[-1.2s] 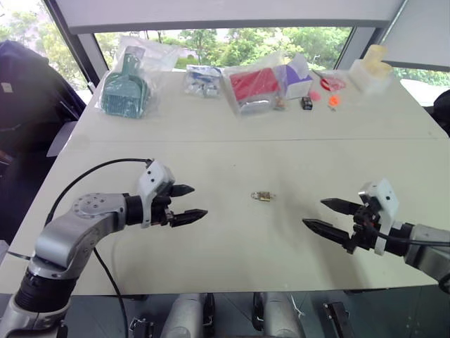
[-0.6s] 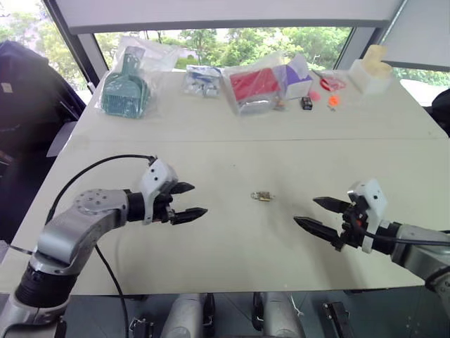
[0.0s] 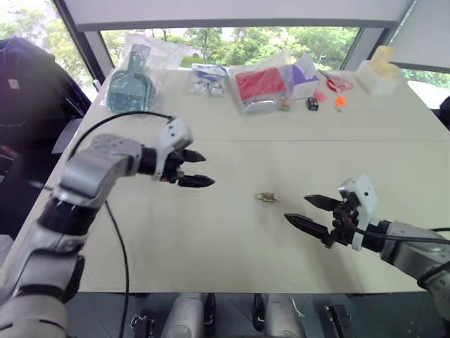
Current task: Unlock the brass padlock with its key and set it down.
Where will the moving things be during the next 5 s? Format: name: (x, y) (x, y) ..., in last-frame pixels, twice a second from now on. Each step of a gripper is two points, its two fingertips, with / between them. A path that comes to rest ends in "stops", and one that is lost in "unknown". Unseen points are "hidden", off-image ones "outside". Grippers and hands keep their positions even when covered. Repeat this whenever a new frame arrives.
brass padlock: (265, 197) (265, 197) (267, 197) (266, 179) (265, 155) (264, 137) (265, 133) (266, 129) (265, 129) (271, 136) (275, 141)
small silver key: (276, 198) (276, 198) (277, 198) (278, 178) (279, 154) (279, 134) (279, 130) (278, 125) (278, 124) (286, 131) (293, 138)
left gripper: (215, 182)/(207, 160) (262, 203)/(262, 180) (272, 207)/(272, 185) (275, 188)/(273, 169) (276, 163)/(273, 147) (276, 144)/(274, 130) (277, 139)/(275, 125) (278, 134)/(276, 119) (276, 134)/(276, 119) (283, 140)/(284, 126) (288, 145)/(291, 130)
right gripper: (283, 215)/(303, 197) (292, 222)/(316, 207) (291, 219)/(316, 207) (287, 193)/(305, 184) (283, 162)/(291, 156) (279, 137)/(280, 133) (278, 130)/(279, 126) (277, 124)/(278, 119) (276, 123)/(278, 118) (275, 134)/(278, 129) (274, 142)/(278, 137)

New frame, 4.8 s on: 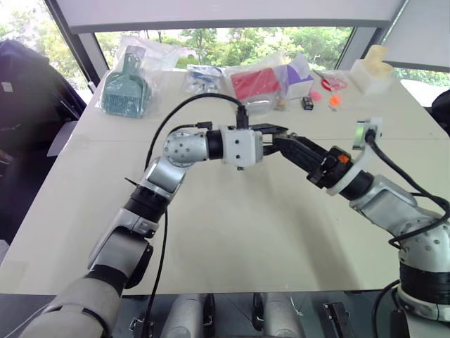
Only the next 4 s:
brass padlock: (274, 139) (277, 142) (275, 149) (275, 152) (273, 152) (269, 152) (264, 154) (268, 174) (274, 191)
small silver key: (291, 137) (295, 139) (291, 149) (291, 152) (289, 152) (285, 153) (280, 156) (281, 176) (284, 194)
left gripper: (287, 144)/(289, 130) (290, 147)/(293, 132) (288, 158)/(291, 125) (268, 159)/(264, 122) (266, 157)/(260, 121) (266, 154)/(262, 117) (262, 153)/(261, 114) (251, 179)/(245, 145) (241, 200)/(231, 170)
right gripper: (274, 142)/(277, 137) (276, 143)/(278, 137) (277, 151)/(279, 146) (276, 152)/(279, 148) (275, 151)/(277, 148) (271, 152)/(273, 149) (266, 156)/(269, 153) (267, 174)/(267, 170) (278, 194)/(276, 189)

